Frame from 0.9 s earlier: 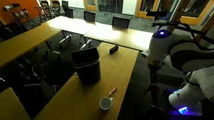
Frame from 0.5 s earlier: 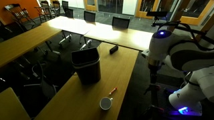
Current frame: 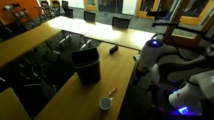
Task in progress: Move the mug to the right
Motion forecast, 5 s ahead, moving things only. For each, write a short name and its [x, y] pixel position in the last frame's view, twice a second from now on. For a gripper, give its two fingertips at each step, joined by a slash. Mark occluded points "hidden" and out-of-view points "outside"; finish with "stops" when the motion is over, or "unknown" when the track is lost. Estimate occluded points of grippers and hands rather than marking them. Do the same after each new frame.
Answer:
gripper: [138, 76]/[134, 85] [122, 85]/[114, 90] [113, 94]/[104, 96] [108, 101]/[100, 101] [107, 103]/[98, 104] [105, 104]/[99, 105] [102, 105]/[101, 105] [102, 105]/[101, 105] [101, 93]/[100, 93] [111, 80]/[110, 80] [117, 77]/[116, 77]

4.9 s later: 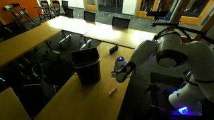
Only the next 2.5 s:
gripper: [117, 77]/[116, 77] [117, 77]/[116, 77] [115, 79]/[115, 79] [115, 79]/[114, 79] [116, 78]/[111, 77] [122, 76]/[114, 77]

